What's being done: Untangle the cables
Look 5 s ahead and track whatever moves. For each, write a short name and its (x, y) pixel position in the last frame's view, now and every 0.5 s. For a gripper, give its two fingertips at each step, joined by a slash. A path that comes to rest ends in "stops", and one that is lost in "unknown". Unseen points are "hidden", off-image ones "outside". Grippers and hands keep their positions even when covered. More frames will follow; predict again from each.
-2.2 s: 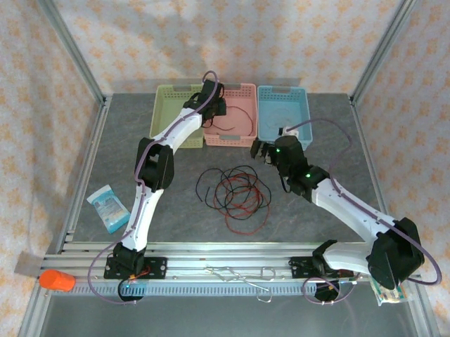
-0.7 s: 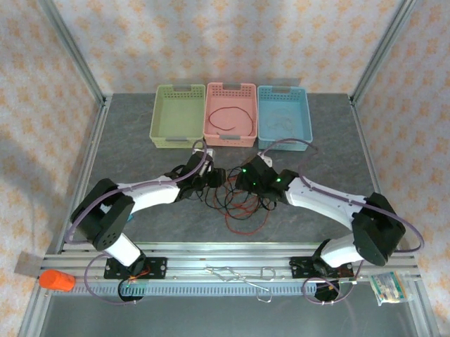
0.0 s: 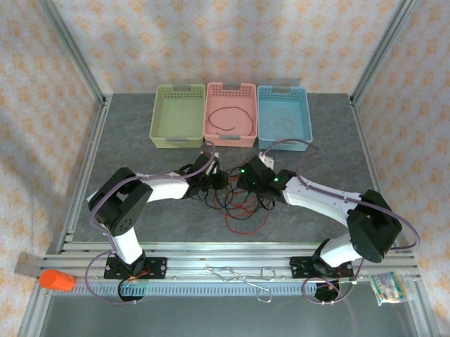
short black cable: (240, 179) (238, 174) (242, 161) (245, 147) (247, 133) (228, 121) (209, 109) (193, 100) (186, 92) (184, 100) (182, 113)
robot's left gripper: (220, 179)/(226, 179) (225, 168)/(226, 168) (234, 157)/(234, 157) (238, 140)/(238, 140) (236, 126)/(236, 126) (223, 110)/(223, 110) (200, 96)/(200, 96) (183, 83)/(183, 83) (175, 71)/(175, 71) (178, 83)/(178, 83) (172, 95)/(178, 92)
robot's right gripper: (244, 181)/(257, 185) (246, 174)/(263, 181) (256, 162)/(277, 171) (255, 158)/(276, 164) (239, 158)/(257, 162) (236, 158)/(254, 163) (230, 142)/(248, 146) (211, 119)/(231, 122) (202, 107)/(222, 110) (196, 107)/(216, 109) (202, 118)/(224, 120)

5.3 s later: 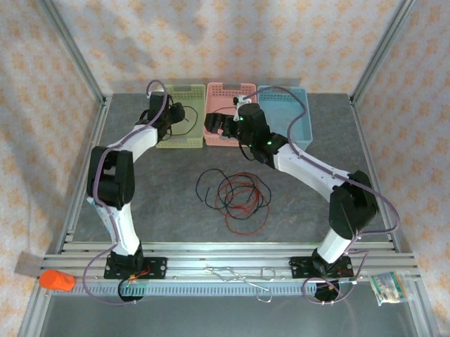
long black cable: (248, 192) (248, 192) (248, 192) (248, 192) (248, 192) (248, 191) (249, 185) (249, 180) (250, 176) stops
robot's left gripper: (168, 112)/(178, 108) (184, 131)/(198, 129) (204, 158)/(220, 158) (209, 176)/(224, 176) (221, 183)/(235, 183) (221, 185)/(233, 184) (225, 183)/(236, 183) (224, 167)/(237, 168) (222, 164)/(234, 167) (225, 170)/(234, 172) (232, 171)/(232, 171)
robot's right gripper: (209, 117)/(231, 119) (231, 142)/(254, 147) (241, 163)/(264, 168) (256, 180)/(273, 185) (263, 184)/(271, 185) (267, 189)/(273, 190) (269, 190)/(270, 190) (274, 175)/(274, 175) (272, 162)/(272, 162) stops

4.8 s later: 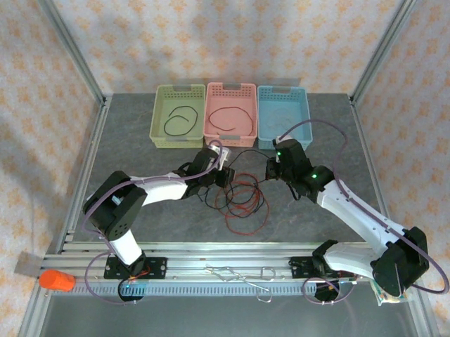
long black cable: (250, 176) (251, 175) (251, 170) (250, 160) (250, 145) (251, 128) (246, 103) (234, 101) (215, 106) (192, 89) (183, 73)
robot's left gripper: (228, 170)/(233, 172) (232, 170)/(232, 170) (236, 159)/(236, 159) (238, 148)/(239, 148) (235, 128)/(235, 128) (232, 104)/(233, 104) (226, 78)/(226, 78) (212, 72)/(212, 72) (197, 93)/(197, 93) (172, 73)/(172, 73) (166, 56)/(166, 56)
robot's right gripper: (272, 162)/(272, 162) (272, 162)/(272, 162) (266, 154)/(284, 153) (265, 145)/(288, 147) (255, 140)/(276, 142) (242, 149)/(260, 152) (236, 160)/(252, 167) (239, 167)/(255, 174) (240, 154)/(261, 160) (228, 125)/(250, 128) (211, 106)/(234, 111)

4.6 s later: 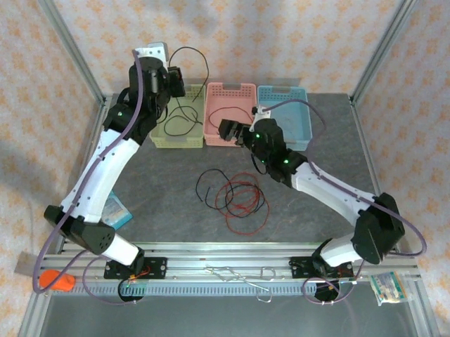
long black cable: (188, 84) (181, 70) (176, 74) (177, 90) (178, 106) (179, 122) stops
robot's left gripper: (171, 70)/(171, 70) (164, 54)/(164, 54) (162, 62)/(162, 61) (166, 80)/(166, 80) (170, 99)/(172, 99) (161, 106)/(179, 101) (170, 127)/(192, 124) (195, 163)/(221, 163) (204, 183)/(230, 185) (205, 187)/(220, 187) (191, 186)/(204, 185)
robot's right gripper: (224, 122)/(247, 125) (207, 101)/(230, 106) (198, 92)/(221, 97) (203, 102)/(225, 106) (205, 104)/(227, 109) (205, 103)/(228, 108) (223, 117)/(246, 120) (245, 151)/(266, 155) (264, 172)/(282, 177) (258, 181)/(275, 184) (256, 182)/(272, 184)

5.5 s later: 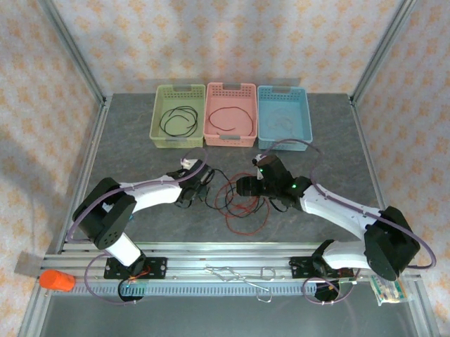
short black cable: (214, 189) (214, 189) (214, 189) (214, 185) (211, 175) (208, 155) (209, 147) (207, 142) (198, 125) (185, 109) (194, 111)
robot's left gripper: (187, 186)/(200, 186) (191, 186)/(200, 186) (195, 185)/(199, 185) (193, 180)/(193, 180) (195, 163)/(195, 163) (190, 142)/(190, 142) (187, 132)/(188, 132) (188, 129)/(189, 129) (172, 101)/(173, 101) (169, 91)/(169, 90) (182, 94)/(182, 94)
robot's right gripper: (239, 186)/(255, 184) (239, 184)/(254, 183) (238, 183)/(254, 182) (239, 177)/(256, 176) (243, 161)/(260, 160) (243, 155)/(259, 154) (225, 164)/(240, 164) (217, 163)/(231, 165) (225, 175)/(239, 178) (230, 175)/(245, 178) (239, 153)/(259, 155)

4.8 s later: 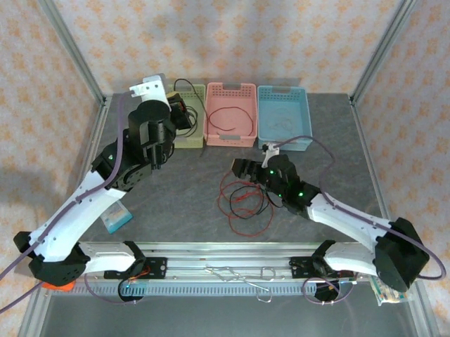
short black cable: (191, 112) (199, 110) (209, 92) (219, 79) (233, 94) (240, 105) (232, 94) (213, 65) (195, 79) (180, 98) (179, 112)
robot's left gripper: (174, 95)/(174, 94) (193, 86)/(193, 86) (202, 61)/(202, 61) (212, 57)/(213, 57) (230, 74)/(230, 74) (229, 92)/(229, 92) (227, 84)/(227, 84) (210, 43)/(210, 43) (183, 56)/(183, 56) (169, 76)/(169, 76) (171, 104)/(172, 104)
robot's right gripper: (235, 161)/(254, 163) (239, 129)/(262, 134) (240, 115)/(262, 121) (237, 102)/(260, 108) (241, 107)/(264, 114) (242, 111)/(265, 118) (244, 109)/(267, 116) (241, 105)/(265, 110) (224, 107)/(248, 108) (222, 111)/(246, 112) (222, 112)/(246, 113)

